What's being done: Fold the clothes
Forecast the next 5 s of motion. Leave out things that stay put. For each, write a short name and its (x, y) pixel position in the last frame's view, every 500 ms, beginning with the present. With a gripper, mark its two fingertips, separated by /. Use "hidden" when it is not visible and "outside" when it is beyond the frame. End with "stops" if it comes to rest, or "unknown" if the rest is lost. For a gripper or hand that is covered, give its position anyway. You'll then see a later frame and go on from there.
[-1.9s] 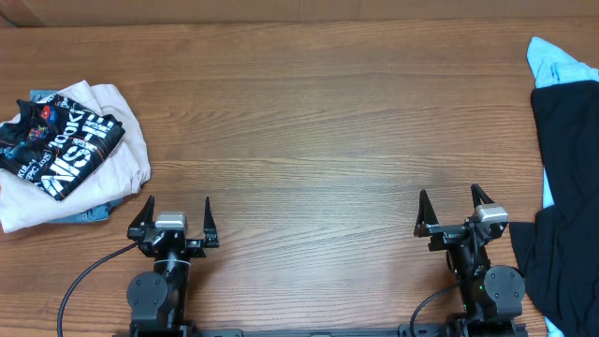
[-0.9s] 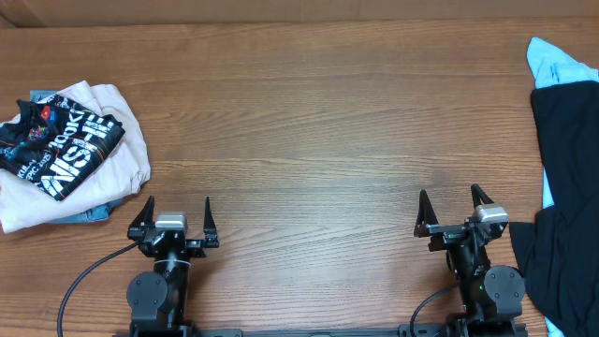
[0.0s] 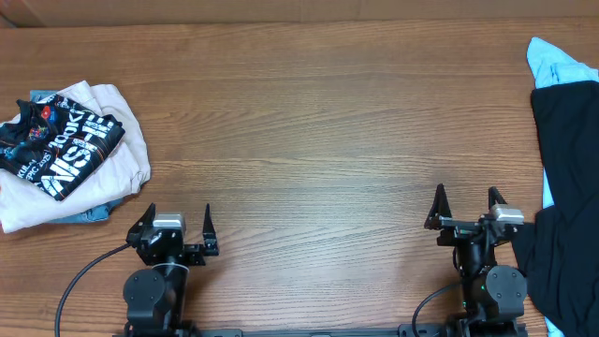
black t-shirt: (573, 198) (573, 198) (573, 198) (573, 198) (573, 198) (573, 196) (546, 181) (503, 161) (459, 140) (450, 143) (435, 142)
light blue shirt: (576, 183) (576, 183) (576, 183) (576, 183) (576, 183) (576, 183) (565, 183) (547, 183) (530, 183) (524, 184) (518, 185)
robot's left gripper: (155, 206)/(207, 206) (140, 184)/(196, 183) (143, 172)/(198, 172) (146, 170)/(201, 170) (148, 170)/(202, 170) (148, 168)/(201, 168) (148, 164)/(201, 164) (147, 164)/(202, 164) (156, 150)/(210, 153) (292, 131)/(329, 151) (347, 159)/(380, 166)
robot's right gripper: (440, 185)/(490, 189) (451, 144)/(503, 153) (458, 140)/(508, 154) (515, 208)/(546, 247) (511, 221)/(539, 259) (521, 245)/(522, 245) (480, 119)/(480, 119) (343, 76)/(343, 76) (346, 82)/(392, 82) (485, 98)/(538, 121) (490, 113)/(543, 137)

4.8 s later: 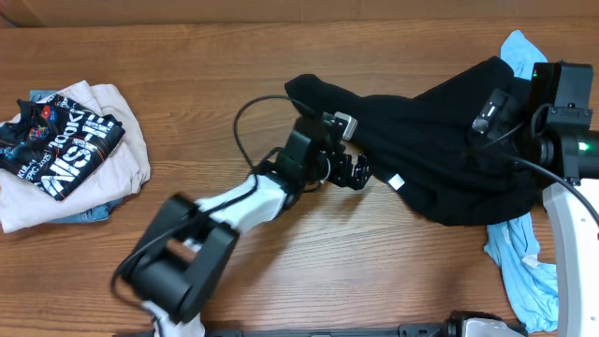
black t-shirt: (445, 145) (420, 137) (379, 126) (295, 106) (295, 106) (294, 107) (285, 111) (275, 112) (271, 111) stops
light blue shirt: (521, 185) (512, 185) (504, 185) (496, 183) stops
robot's left gripper: (344, 149)/(377, 162) (370, 141)/(381, 143) (244, 64)/(257, 62) (240, 180)/(279, 166) (247, 185)/(280, 169) (267, 182)/(279, 172) (249, 197)/(249, 197) (165, 172)/(165, 172) stops
robot's right gripper: (490, 112)/(543, 136) (488, 118)/(541, 141) (488, 117)/(541, 140) (488, 120)/(541, 143) (487, 122)/(541, 144) (487, 122)/(541, 145) (469, 124)/(520, 143) (422, 107)/(460, 119) (380, 93)/(412, 97) (388, 102)/(396, 104) (392, 104)/(392, 104)

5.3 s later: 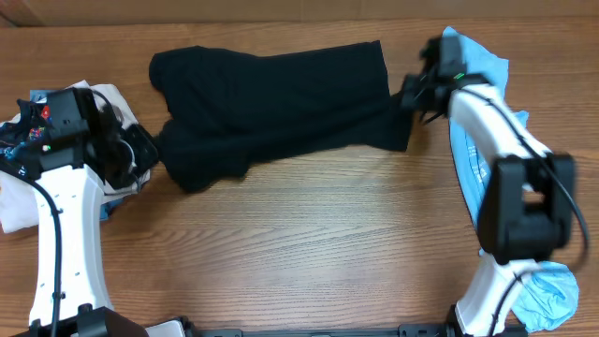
black t-shirt: (271, 109) (299, 62) (303, 122) (309, 115) (315, 108) (313, 120) (301, 133) (296, 131) (297, 125) stops
robot's left gripper: (156, 153)/(156, 153) (85, 52)/(85, 51) (53, 35)/(53, 35) outside (181, 88)/(181, 88) (214, 218)/(214, 218) (166, 230)/(166, 229) (158, 189)/(159, 189) (173, 157)/(173, 157) (171, 146)/(178, 142) (178, 147)/(192, 137)
robot's right gripper: (419, 87)/(419, 87) (562, 0)/(562, 0) outside outside (487, 82)/(487, 82) (461, 178)/(461, 178) (468, 196)/(468, 196) (462, 160)/(462, 161) (450, 146)/(451, 146) (449, 130)/(449, 130) (444, 133)/(445, 133)

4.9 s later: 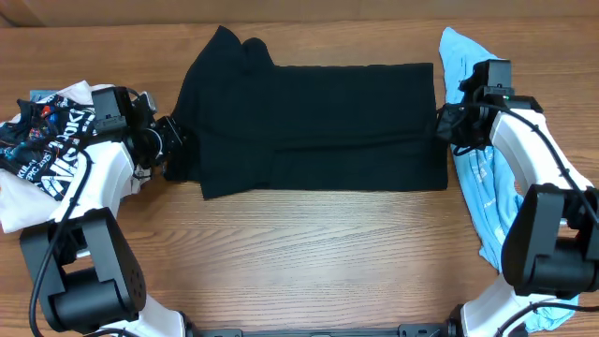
black t-shirt: (297, 124) (297, 124) (297, 123) (297, 121) (297, 119) (296, 117) (290, 124) (287, 133) (301, 157) (304, 161) (304, 162)
robot's left gripper: (176, 144)/(189, 135) (186, 147)/(204, 137) (208, 142)/(208, 141) (197, 111)/(207, 106) (194, 152)/(213, 141) (184, 167)/(203, 158) (174, 185)/(194, 177) (171, 197)/(194, 188) (160, 223)/(167, 221) (164, 205)/(168, 203) (159, 176)/(184, 166)
robot's right gripper: (445, 133)/(445, 133) (442, 133)/(442, 134) (441, 135)/(442, 135) (441, 134)/(442, 134) (442, 121)/(443, 121) (434, 104)/(452, 110) (421, 161)/(449, 170) (432, 179)/(433, 179) (459, 218)/(459, 218) (453, 203)/(477, 213) (466, 125)/(467, 126)

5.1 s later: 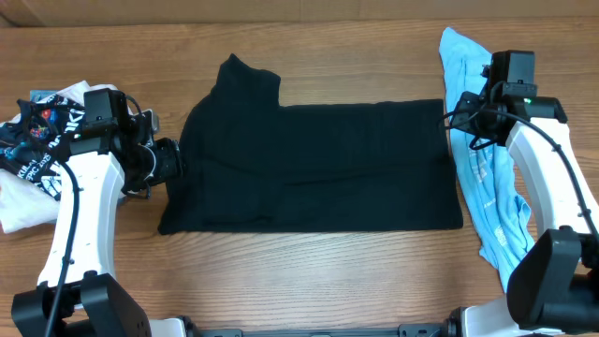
light blue shirt: (496, 183) (496, 183) (508, 184) (520, 186) (532, 187) stops
robot's left gripper: (161, 175)/(186, 166) (163, 175)/(187, 166) (163, 174)/(187, 165) (155, 145)/(191, 135) (180, 85)/(211, 78) (193, 99)/(220, 93) (209, 102)/(210, 102) (209, 97)/(209, 97) (210, 97)/(210, 97) (207, 89)/(207, 89) (191, 99)/(191, 99)
robot's right gripper: (468, 119)/(468, 119) (467, 143)/(467, 143) (530, 153)/(530, 153) (455, 94)/(478, 101) (442, 101)/(468, 108) (442, 102)/(468, 109) (443, 89)/(469, 95) (430, 101)/(451, 106) (433, 105)/(438, 106) (446, 99)/(446, 99) (456, 123)/(456, 123)

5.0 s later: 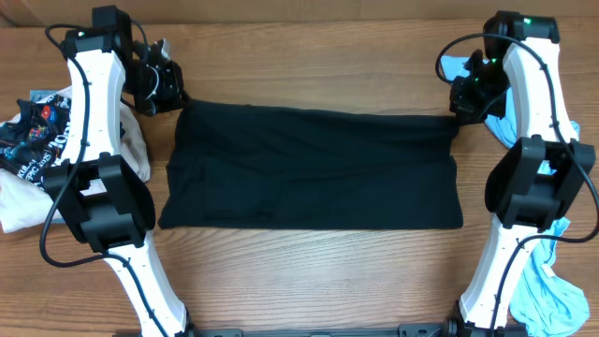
black t-shirt: (310, 169) (312, 180) (312, 189) (314, 190) (314, 190) (314, 190) (314, 190) (314, 189) (324, 186) (329, 183) (311, 186)
robot's left gripper: (191, 99)/(191, 99) (188, 141)/(188, 141) (196, 177)/(197, 177) (197, 210)/(198, 210) (192, 201)/(195, 201) (186, 211)/(197, 208) (180, 219)/(192, 216) (179, 219)/(190, 216) (176, 214)/(186, 211) (160, 194)/(199, 183) (162, 194)/(200, 183)
robot's right gripper: (456, 123)/(456, 123) (463, 141)/(464, 141) (462, 180)/(462, 181) (455, 205)/(457, 205) (454, 204)/(465, 208) (447, 193)/(468, 199) (443, 191)/(463, 199) (437, 185)/(450, 190) (444, 181)/(444, 182) (444, 150)/(444, 150) (364, 166)/(364, 166)

